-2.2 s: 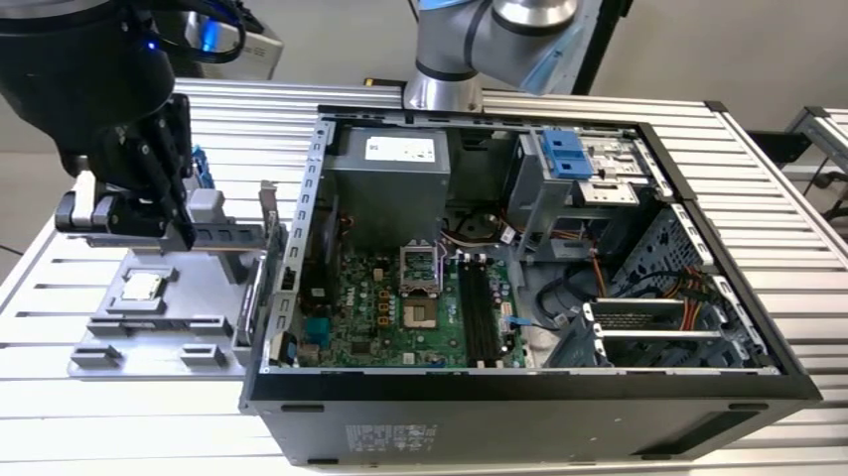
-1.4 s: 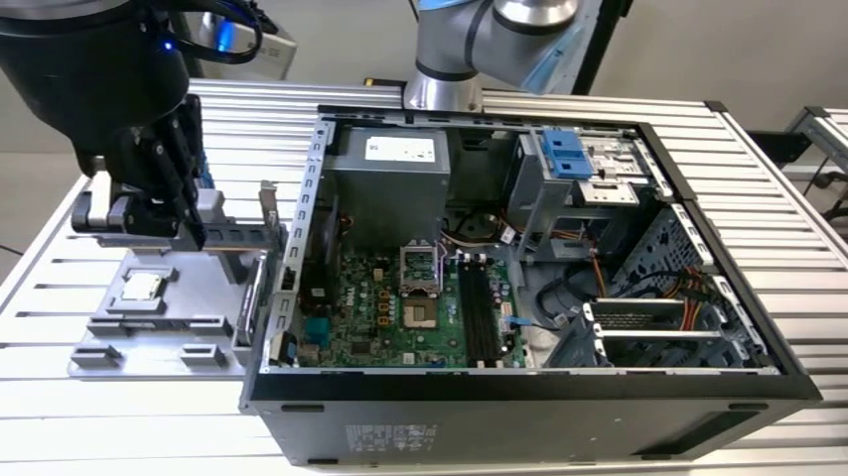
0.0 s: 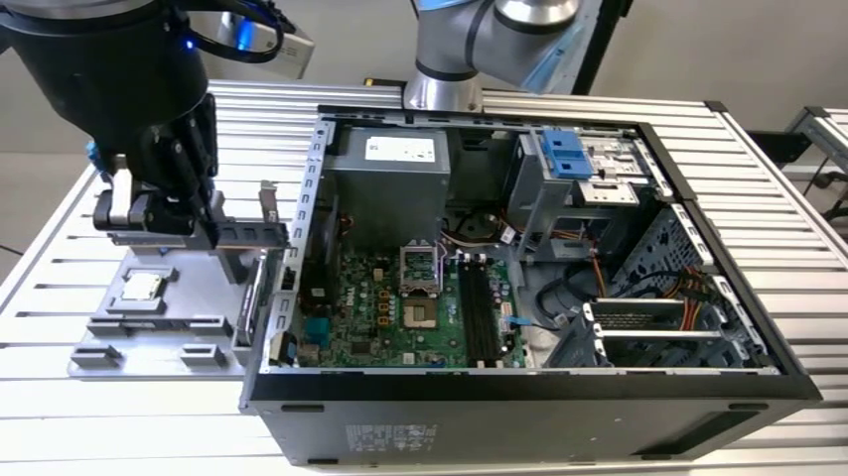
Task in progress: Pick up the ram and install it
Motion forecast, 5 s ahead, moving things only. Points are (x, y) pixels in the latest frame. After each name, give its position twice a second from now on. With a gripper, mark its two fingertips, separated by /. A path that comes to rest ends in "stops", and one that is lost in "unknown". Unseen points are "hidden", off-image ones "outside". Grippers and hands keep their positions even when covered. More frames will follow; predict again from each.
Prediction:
RAM stick: (199, 237) (203, 236) (208, 234) (211, 234) (214, 233) (217, 233) (221, 233) (225, 233) (230, 233) (235, 232) (240, 231)
gripper: (206, 239)/(206, 239) (211, 238)/(211, 238) (215, 238)/(215, 238) (219, 237)/(219, 237) (223, 237)/(223, 237) (228, 236)/(228, 236) (232, 236)/(232, 236) (236, 235)/(236, 235) (240, 235)/(240, 235) (244, 235)/(244, 235) (249, 234)/(249, 234)

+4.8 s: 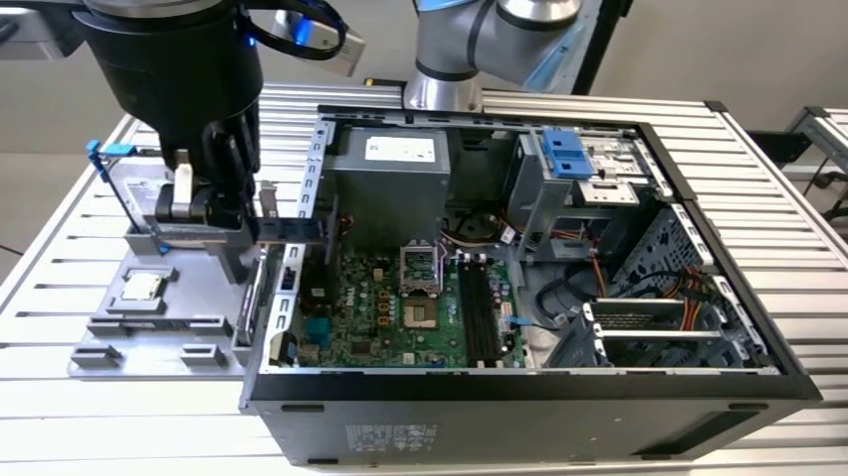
RAM stick: (238, 231) (243, 231) (248, 230) (253, 230) (257, 229) (262, 229) (266, 229) (270, 229) (275, 229) (279, 229) (283, 229)
gripper: (247, 235)/(247, 235) (251, 234)/(251, 234) (256, 234)/(256, 234) (260, 234)/(260, 234) (265, 234)/(265, 234) (270, 234)/(270, 234) (274, 234)/(274, 234) (278, 234)/(278, 234) (283, 233)/(283, 233) (287, 234)/(287, 234) (291, 233)/(291, 233)

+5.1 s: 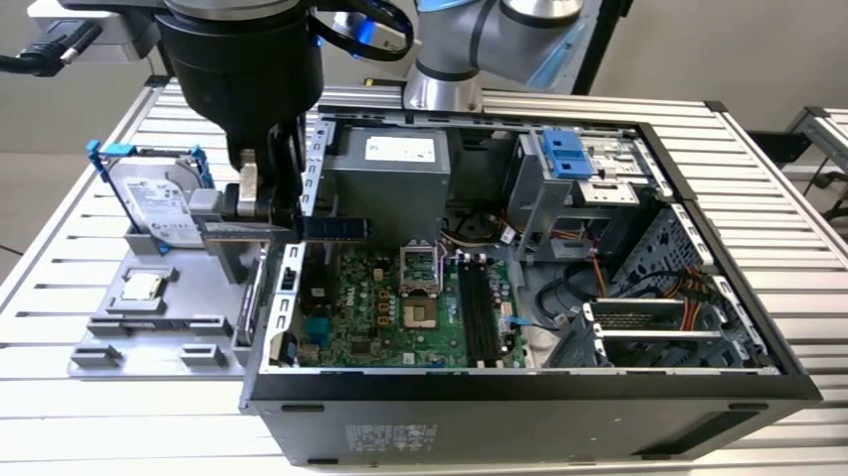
RAM stick: (284, 229) (290, 229) (295, 229) (300, 229) (304, 229) (308, 229) (313, 229) (317, 229) (321, 229) (326, 229) (333, 229)
gripper: (291, 233)/(291, 233) (296, 234)/(296, 234) (302, 234)/(302, 234) (307, 233)/(307, 233) (311, 233)/(311, 233) (315, 233)/(315, 233) (320, 233)/(320, 233) (324, 233)/(324, 233) (328, 233)/(328, 233) (332, 233)/(332, 233) (338, 233)/(338, 233)

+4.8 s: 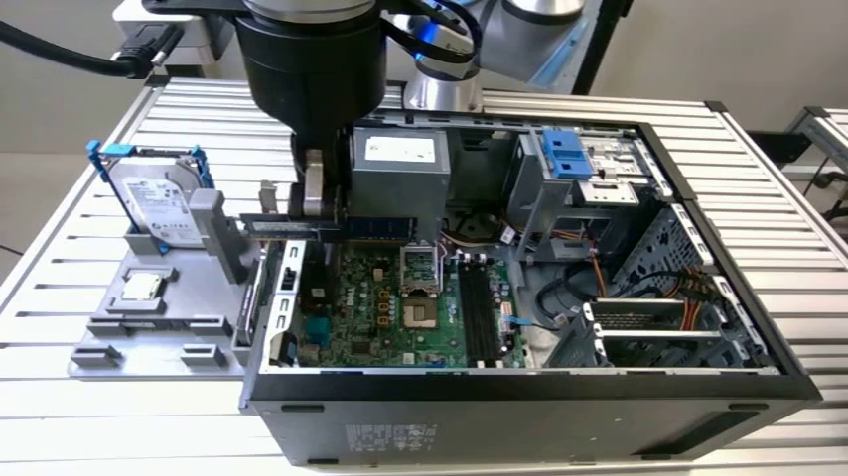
RAM stick: (330, 229) (338, 229) (347, 229) (355, 229) (363, 229) (371, 229) (378, 229) (385, 229) (392, 229) (398, 229) (404, 229)
gripper: (336, 233)/(336, 233) (342, 233)/(342, 233) (350, 233)/(350, 233) (358, 233)/(358, 233) (366, 233)/(366, 233) (373, 233)/(373, 233) (381, 233)/(381, 233) (388, 233)/(388, 233) (394, 233)/(394, 233) (400, 233)/(400, 233) (406, 233)/(406, 233)

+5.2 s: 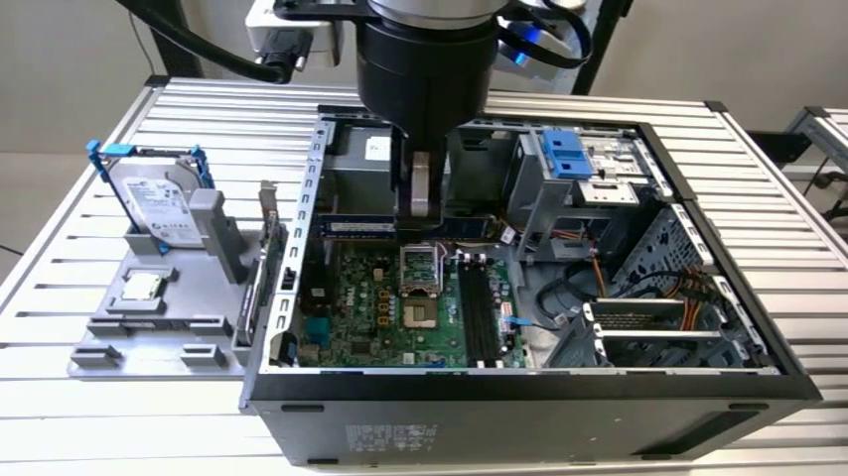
RAM stick: (407, 229) (413, 229) (419, 229) (424, 229) (429, 229) (433, 229) (438, 222) (443, 216) (450, 213) (458, 210) (466, 207)
gripper: (409, 234)/(409, 234) (414, 234)/(414, 234) (419, 234)/(419, 234) (424, 234)/(424, 234) (430, 234)/(430, 234) (434, 234)/(434, 234) (440, 231)/(440, 231) (444, 222)/(444, 222) (451, 216)/(451, 216) (459, 213)/(459, 213) (466, 211)/(466, 211)

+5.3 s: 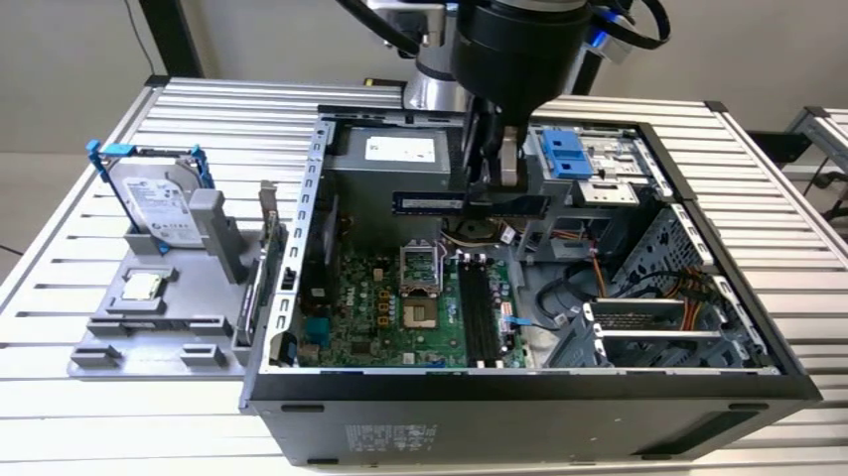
RAM stick: (470, 205) (480, 205) (486, 205) (490, 205) (493, 205) (497, 205) (502, 204) (507, 204) (511, 203) (514, 201) (514, 195)
gripper: (471, 211)/(471, 211) (480, 211)/(480, 211) (487, 211)/(487, 211) (492, 211)/(492, 211) (494, 211)/(494, 211) (495, 211)/(495, 211) (499, 211)/(499, 211) (506, 211)/(506, 211) (511, 210)/(511, 210) (514, 207)/(514, 207) (514, 202)/(514, 202)

